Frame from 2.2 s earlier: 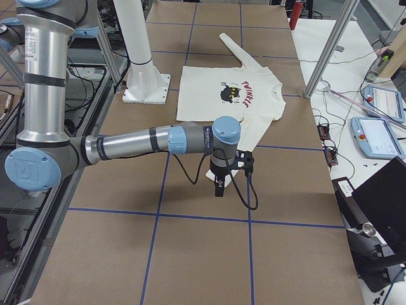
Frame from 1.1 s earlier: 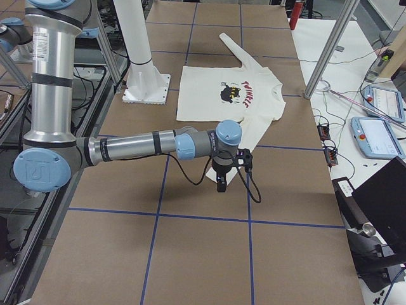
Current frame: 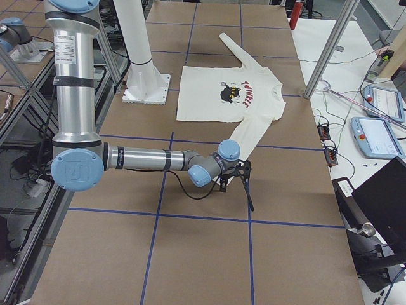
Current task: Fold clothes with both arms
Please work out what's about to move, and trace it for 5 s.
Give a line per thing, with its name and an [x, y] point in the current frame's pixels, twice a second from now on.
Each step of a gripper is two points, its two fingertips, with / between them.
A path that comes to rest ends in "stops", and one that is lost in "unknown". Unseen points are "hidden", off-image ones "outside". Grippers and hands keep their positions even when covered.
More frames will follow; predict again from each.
cream long-sleeved shirt: [232, 98] [232, 98] [232, 98] [232, 98] [233, 98] [232, 94] [231, 91] stops
robot's left gripper: outside outside outside outside outside outside outside outside [231, 10]/[229, 13] [229, 22]/[228, 25] [227, 29]/[227, 32]
robot's right gripper: [224, 174]/[222, 188] [224, 178]/[222, 191] [225, 182]/[224, 188] [228, 176]/[228, 176] [238, 135]/[238, 135] [247, 78]/[247, 78] [243, 54]/[243, 54] [241, 56]/[241, 56] [239, 52]/[237, 58] [248, 52]/[243, 63] [248, 67]/[243, 80]

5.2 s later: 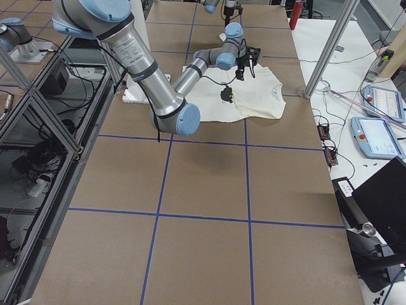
robot's left gripper: [226, 31]/[226, 34] [225, 34]/[224, 36] [225, 35]/[225, 35] [235, 34]/[236, 34] [240, 57]/[240, 58] [240, 94]/[240, 95] [234, 104]/[237, 106] [226, 84]/[229, 87] [225, 57]/[225, 59] [225, 50]/[224, 52] [225, 50]/[224, 53]
robot's right gripper: [247, 68]/[243, 81] [247, 67]/[242, 80] [246, 65]/[242, 78] [247, 70]/[242, 83] [250, 92]/[246, 107] [245, 112]/[242, 130] [244, 116]/[240, 133] [238, 110]/[233, 126] [214, 98]/[207, 110] [193, 99]/[185, 110] [184, 104]/[175, 113]

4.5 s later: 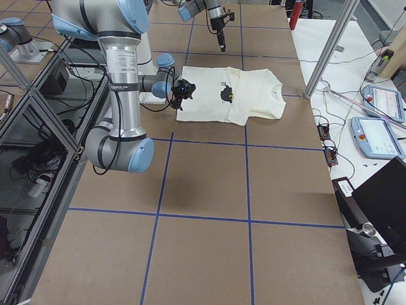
robot's left gripper: [225, 50]/[224, 52] [225, 50]/[224, 53] [225, 50]/[224, 53] [224, 50]/[224, 53] [224, 50]/[224, 53] [224, 50]/[224, 53] [223, 50]/[223, 53] [204, 55]/[207, 58] [188, 60]/[191, 65] [186, 62]/[188, 68] [185, 64]/[187, 68]
robot's right gripper: [192, 100]/[183, 110] [184, 104]/[175, 114] [181, 112]/[173, 120] [180, 115]/[172, 122] [180, 118]/[174, 123] [180, 120]/[178, 122] [179, 118]/[179, 118] [176, 114]/[176, 114] [172, 113]/[172, 114] stops

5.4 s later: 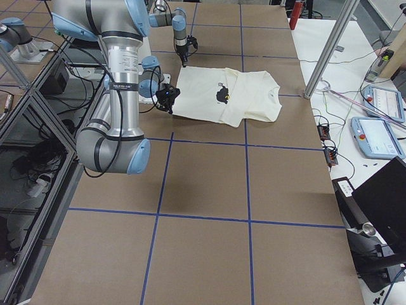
cream long-sleeved shirt: [227, 95] [227, 95] [227, 95] [225, 94] [223, 94] [224, 93] [228, 93] [234, 94] [238, 94] [243, 95] [243, 95]
robot's left gripper: [185, 66]/[185, 68] [184, 65]/[185, 68] [183, 66]/[184, 68] [183, 67]/[183, 67] [180, 64]/[180, 64] [176, 54]/[176, 54] [200, 47]/[200, 47] [226, 50]/[226, 50] [245, 57]/[245, 57] [251, 58]/[251, 59] [253, 61]/[253, 61]
robot's right gripper: [172, 114]/[171, 114] [172, 114]/[171, 114] [171, 114]/[171, 114] [171, 114]/[171, 114] [170, 112]/[170, 112] [171, 102]/[171, 102] [194, 92]/[194, 92] [221, 96]/[220, 97] [243, 106]/[242, 106] [257, 111]/[256, 112] [259, 119]/[259, 119]

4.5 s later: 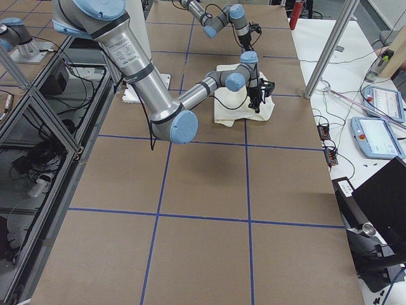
cream long-sleeved shirt: [243, 95] [243, 95] [243, 95] [243, 95] [243, 95] [243, 95] [243, 95] [242, 96] [236, 99] [219, 104] [202, 109]
robot's left gripper: [252, 59]/[252, 59] [253, 61]/[253, 61] [253, 63]/[254, 63] [254, 60]/[256, 63] [252, 55]/[254, 57] [252, 54]/[254, 56] [253, 53]/[255, 55] [254, 52]/[256, 54] [254, 52]/[256, 54] [250, 54]/[251, 56] [228, 62]/[230, 62]
robot's right gripper: [257, 112]/[257, 112] [259, 119]/[259, 119] [260, 121]/[259, 121] [262, 112]/[258, 119] [242, 109]/[236, 118] [229, 113]/[222, 121] [224, 116]/[217, 124] [217, 120]/[216, 121] [204, 116]/[203, 116] [161, 108]/[160, 109] [159, 102]/[154, 108]

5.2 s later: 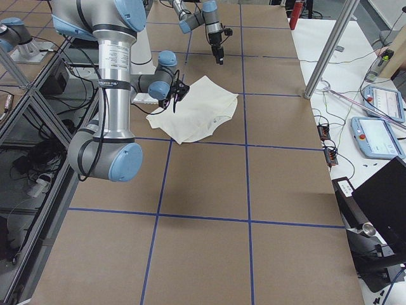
cream long-sleeved shirt: [195, 111] [195, 111] [195, 111] [198, 109] [211, 105] [223, 100] [233, 96] stops
robot's left gripper: [218, 65]/[220, 66] [204, 73]/[208, 76] [203, 77]/[207, 80] [207, 77]/[207, 77] [229, 69]/[229, 69] [265, 70]/[265, 71] [263, 64]/[268, 66] [257, 61]/[262, 62] [255, 60]/[259, 61] stops
robot's right gripper: [177, 98]/[169, 109] [208, 99]/[198, 111] [212, 101]/[202, 112] [213, 102]/[203, 113] [213, 99]/[204, 111] [214, 96]/[204, 107] [208, 90]/[200, 102] [202, 93]/[193, 103] [203, 97]/[194, 106] [202, 99]/[194, 107] [199, 101]/[193, 108]

